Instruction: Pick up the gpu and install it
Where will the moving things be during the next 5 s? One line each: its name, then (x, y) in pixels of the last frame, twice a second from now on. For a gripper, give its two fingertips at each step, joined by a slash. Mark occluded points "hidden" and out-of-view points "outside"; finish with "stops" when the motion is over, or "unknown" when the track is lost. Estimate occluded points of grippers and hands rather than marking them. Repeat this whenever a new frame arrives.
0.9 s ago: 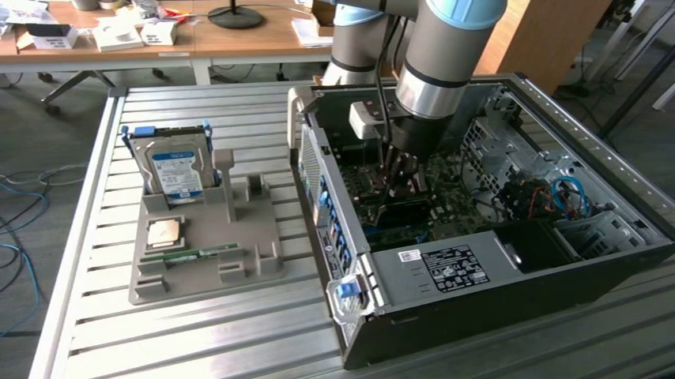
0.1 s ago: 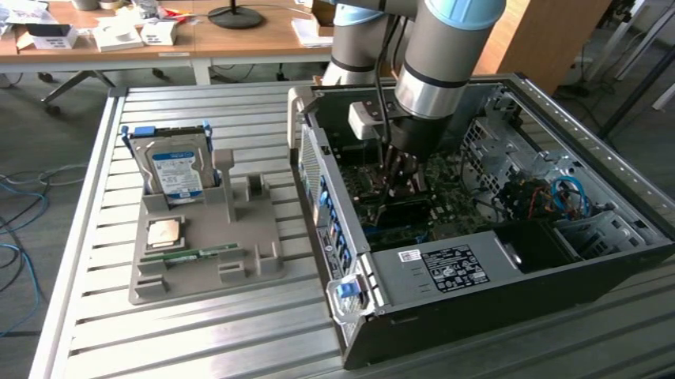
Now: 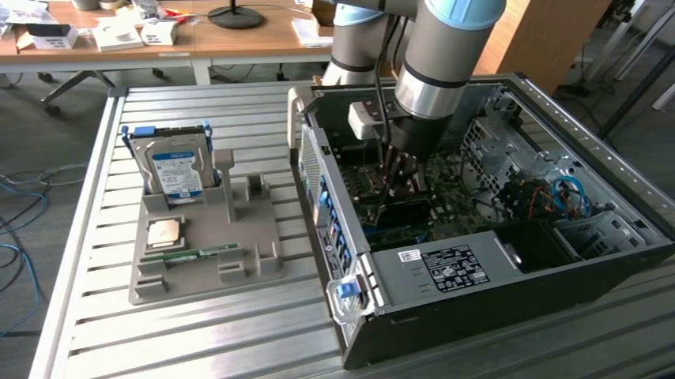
gripper: (388, 198)/(388, 198) (389, 195)/(389, 195) (389, 193)/(389, 194) (390, 194)/(390, 194) (390, 192)/(390, 193) (391, 187)/(391, 187) stops

